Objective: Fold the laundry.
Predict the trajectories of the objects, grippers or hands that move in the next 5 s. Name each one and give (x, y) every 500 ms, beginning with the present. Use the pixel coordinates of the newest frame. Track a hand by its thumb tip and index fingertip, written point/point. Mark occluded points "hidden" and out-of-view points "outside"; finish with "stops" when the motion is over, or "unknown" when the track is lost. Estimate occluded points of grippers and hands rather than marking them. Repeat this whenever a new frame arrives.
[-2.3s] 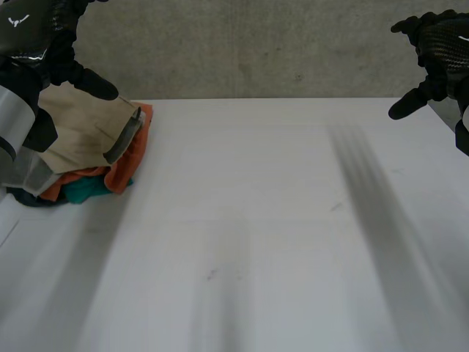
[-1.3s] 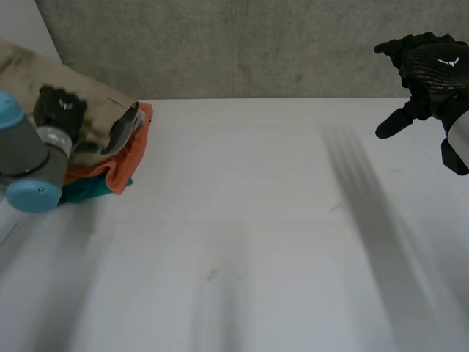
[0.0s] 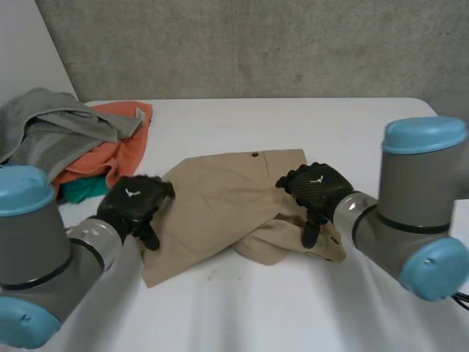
khaki shorts: (238, 209) (229, 81) (248, 168) (262, 209) (266, 188) (269, 157) (258, 152) (243, 205) (239, 213) (229, 213) (224, 213)
left robot hand: (155, 246)/(172, 195) (139, 44)/(145, 33) (163, 166)/(171, 149) (151, 225)/(171, 177) outside outside outside (141, 97)/(146, 41) (211, 195)/(225, 150) (181, 226)/(198, 189) (153, 253)/(174, 200)
right robot hand: (307, 245)/(278, 185) (330, 55)/(320, 37) (338, 201)/(315, 176) (343, 222)/(311, 164) (370, 150)/(341, 105) (403, 67)/(380, 46) (374, 43)/(359, 31) (309, 116)/(290, 57) (324, 212)/(297, 150) (335, 247)/(306, 193) (332, 236)/(308, 197)

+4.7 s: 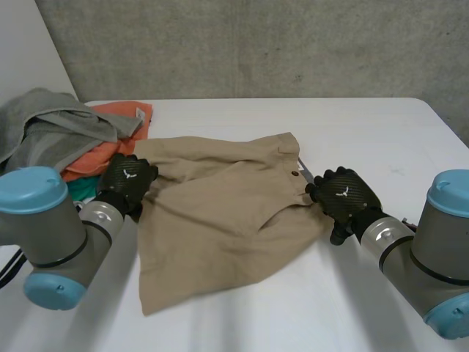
khaki shorts: (224, 213) (224, 213) (239, 200) (255, 188) (271, 176) (271, 22) (237, 169) (220, 224) (217, 219) (263, 250) (258, 216)
left robot hand: (138, 217)/(155, 177) (163, 276)/(186, 215) (157, 224)/(174, 177) (150, 172)/(163, 140) (144, 120)/(151, 103) outside (150, 321)/(171, 301) (128, 285)/(173, 234) (131, 235)/(157, 197) (150, 293)/(177, 256) (174, 175)/(194, 123)
right robot hand: (336, 241)/(308, 191) (330, 233)/(309, 202) (342, 194)/(325, 168) (355, 154)/(341, 134) (368, 115)/(357, 100) outside (388, 285)/(348, 252) (362, 268)/(320, 206) (339, 265)/(315, 236) (389, 283)/(351, 248) (353, 186)/(330, 136)

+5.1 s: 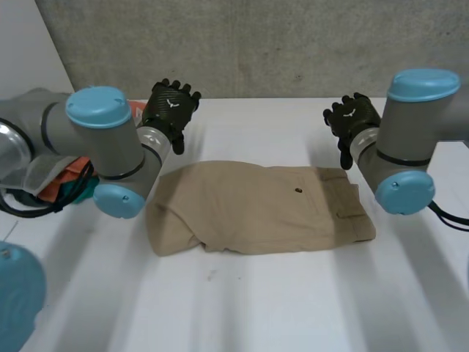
khaki shorts: (256, 209) (255, 209) (253, 209) (252, 223) (250, 235) (249, 234) (276, 212) (392, 156) (440, 151) (442, 154) (443, 154)
gray towel: (55, 136) (55, 136) (55, 136) (55, 136) (55, 136) (55, 136) (55, 136) (55, 136) (55, 136) (55, 133) (55, 122)
left robot hand: (179, 152)/(198, 96) (176, 172)/(199, 107) (173, 191)/(199, 117) (193, 229)/(213, 161) (212, 244)/(230, 178) (227, 192)/(270, 110) (260, 228)/(336, 140) (254, 215)/(323, 127) (215, 173)/(259, 88) (121, 121)/(132, 55) (65, 122)/(71, 105)
right robot hand: (346, 166)/(326, 114) (283, 206)/(268, 169) (220, 246)/(210, 224) (258, 246)/(241, 206) (295, 242)/(273, 184) (319, 230)/(301, 169) (332, 224)/(316, 197) (407, 154)/(403, 133) outside (380, 177)/(357, 115) (345, 233)/(304, 168)

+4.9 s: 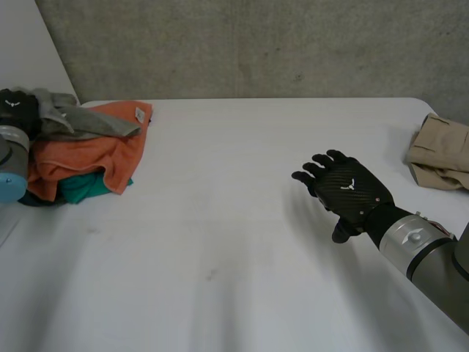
gray towel: (55, 121) (57, 126) (57, 125) (94, 122) (184, 158) (234, 213) (233, 211) (228, 206) (222, 198) (237, 168) (247, 183)
left robot hand: (34, 132)/(39, 114) (191, 82)/(200, 70) (113, 131)/(120, 78) (103, 112)/(111, 92) (205, 107)/(215, 68) (185, 179)/(197, 112) (147, 210)/(159, 160) (166, 186)/(172, 164) (166, 146)/(172, 128) (157, 130)/(162, 111) (160, 159)/(166, 141)
right robot hand: (337, 239)/(294, 175) (375, 207)/(346, 138) (375, 214)/(347, 147) (373, 220)/(345, 154) (376, 220)/(348, 154) (357, 235)/(333, 187) (319, 233)/(302, 211) (299, 187)/(279, 160) (265, 245)/(254, 194) (301, 178)/(291, 134) (334, 157)/(315, 107)

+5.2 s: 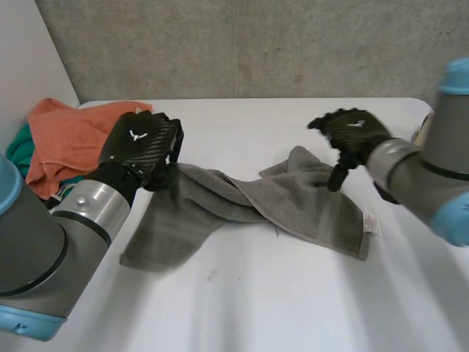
gray towel: (245, 205) (241, 202) (237, 199) (228, 195) (217, 187) (219, 187) (220, 187) (224, 187) (221, 176) (236, 158) (267, 144)
left robot hand: (166, 178)/(173, 161) (167, 166)/(173, 150) (167, 157)/(173, 141) (161, 152)/(167, 136) (147, 130)/(152, 114) (160, 130)/(166, 113) (167, 133)/(173, 116) (167, 134)/(174, 117) (177, 119)/(187, 99) (150, 105)/(154, 89) (136, 111)/(140, 84)
right robot hand: (333, 188)/(310, 126) (339, 219)/(324, 171) (346, 239)/(336, 203) (358, 209)/(342, 172) (378, 188)/(340, 116) (340, 225)/(320, 172) (324, 232)/(311, 194) (323, 220)/(308, 170) (286, 220)/(289, 166) (341, 154)/(341, 123) (379, 104)/(367, 83)

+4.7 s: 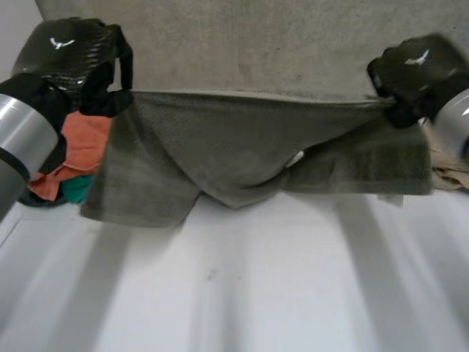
gray towel: (249, 150) (278, 140) (307, 129) (302, 132) (292, 136) (297, 117) (319, 99) (249, 161) (251, 126) (253, 92) (264, 146)
left robot hand: (128, 100)/(128, 87) (142, 118)/(148, 82) (156, 137)/(168, 76) (179, 175)/(189, 135) (185, 215)/(190, 181) (207, 244)/(217, 175) (204, 210)/(205, 192) (62, 77)/(62, 64) (84, 88)/(87, 78) (106, 99)/(112, 92) (125, 134)/(135, 118)
right robot hand: (390, 115)/(380, 93) (372, 97)/(359, 77) (353, 78)/(337, 60) (336, 43)/(322, 27) (323, 22)/(309, 4) (315, 15)/(302, 0) outside (425, 94)/(405, 82) (406, 92)/(388, 74) (386, 91)/(372, 66) (389, 138)/(373, 116)

